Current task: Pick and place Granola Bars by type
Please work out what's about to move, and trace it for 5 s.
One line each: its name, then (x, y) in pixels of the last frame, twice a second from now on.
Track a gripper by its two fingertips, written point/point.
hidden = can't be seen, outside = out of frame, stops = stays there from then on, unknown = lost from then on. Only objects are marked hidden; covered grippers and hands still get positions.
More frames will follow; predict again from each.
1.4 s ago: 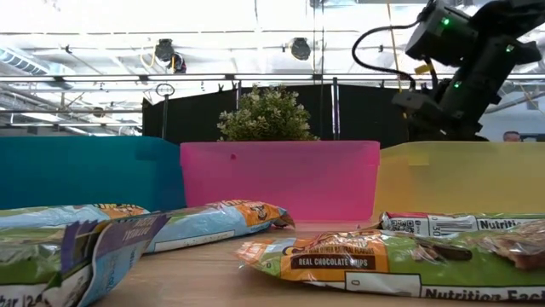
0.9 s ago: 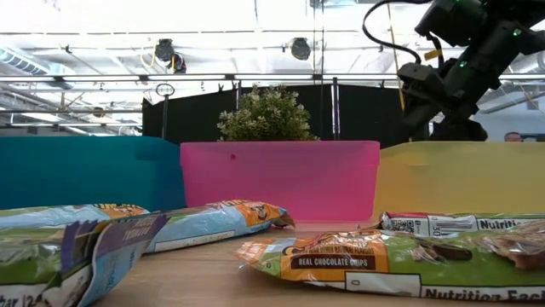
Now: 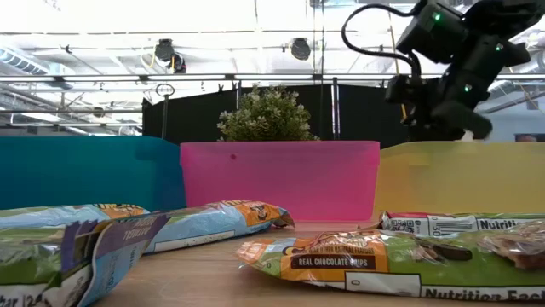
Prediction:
robot's right gripper: (400, 176)/(400, 176) (383, 184)/(383, 184) (389, 191)/(389, 191) (388, 174)/(388, 174) (398, 69)/(398, 69) outside outside outside outside outside outside

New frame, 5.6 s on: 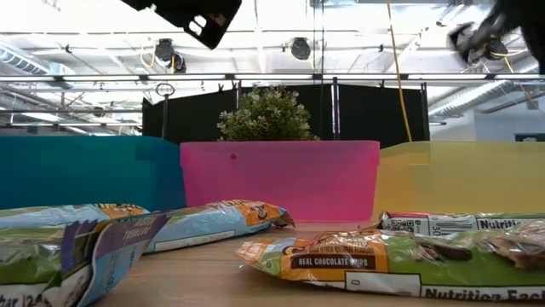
red and green granola bar: (473, 228) (473, 228) (473, 228) (473, 228) (473, 228) (473, 228) (473, 228) (473, 228) (473, 227) (467, 225) (451, 199)
robot's left gripper: outside outside outside (138, 14)/(137, 13) (135, 40)/(134, 40) (138, 43)/(134, 41) (139, 24)/(136, 22) stops
robot's right gripper: outside (467, 97)/(467, 97) (477, 84)/(477, 84) (464, 64)/(464, 64) (440, 66)/(440, 66) outside (494, 28)/(494, 28) outside/(508, 92) outside/(504, 205) outside/(524, 271) outside

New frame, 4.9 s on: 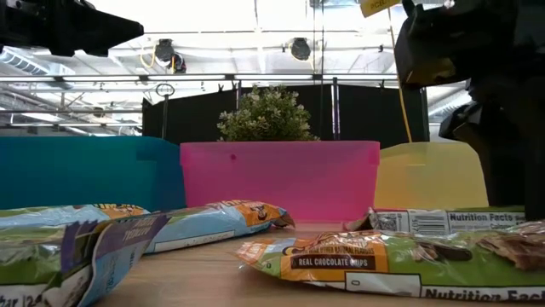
red and green granola bar: (456, 223) (430, 99) (409, 16) hidden hidden hidden hidden hidden hidden hidden hidden
robot's left gripper: (139, 23)/(136, 21) (137, 20)/(133, 18) (137, 20)/(133, 18) (137, 17)/(133, 14) (137, 14)/(133, 11) (137, 11)/(133, 7) (132, 2)/outside (132, 3)/outside (134, 5)/outside (134, 3)/outside (134, 23)/(129, 20)
robot's right gripper: outside (534, 101)/(515, 119) (421, 4)/(424, 15) (441, 138)/(449, 141) (437, 185)/(446, 188) (423, 186)/(431, 189) (420, 174)/(436, 182) (413, 147)/(432, 162) (416, 66)/(416, 76) (442, 23)/(442, 23) (447, 26)/(447, 26)

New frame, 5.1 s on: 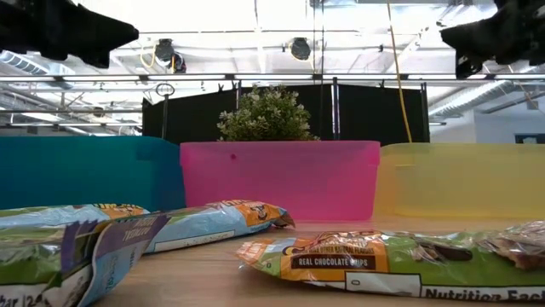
robot's left gripper: (134, 27)/(129, 24) (125, 38)/(119, 34) (109, 45)/(108, 44) (131, 7)/(131, 6) outside outside outside outside outside outside outside
robot's right gripper: (446, 31)/(446, 31) (445, 51)/(445, 51) (445, 42)/(445, 42) (445, 41)/(445, 41) (446, 35)/(446, 35) (445, 34)/(445, 34) (445, 38)/(445, 38) (445, 45)/(445, 45) stops

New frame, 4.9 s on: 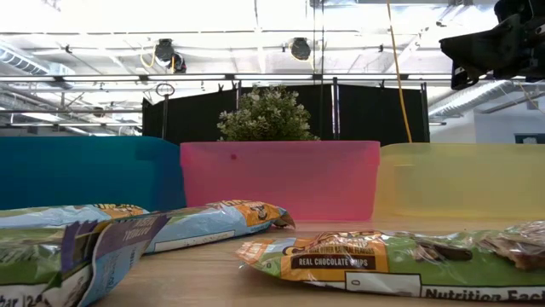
blue and brown granola bar: hidden (51, 23) (83, 87) hidden hidden hidden hidden hidden hidden hidden hidden
robot's left gripper: outside (43, 42)/(49, 23) (105, 117)/(118, 115) (114, 156)/(126, 155) (107, 188)/(117, 189) (98, 199)/(117, 200) (99, 158)/(133, 156) (50, 46)/(74, 16) outside outside outside

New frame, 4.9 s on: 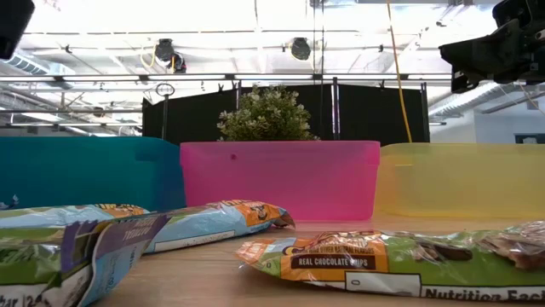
blue granola bar: (3, 207) (3, 207) (3, 207) (3, 207) (3, 207) hidden hidden hidden hidden (3, 183) (50, 74)
robot's left gripper: outside outside outside outside outside outside outside outside outside outside (4, 92)/outside

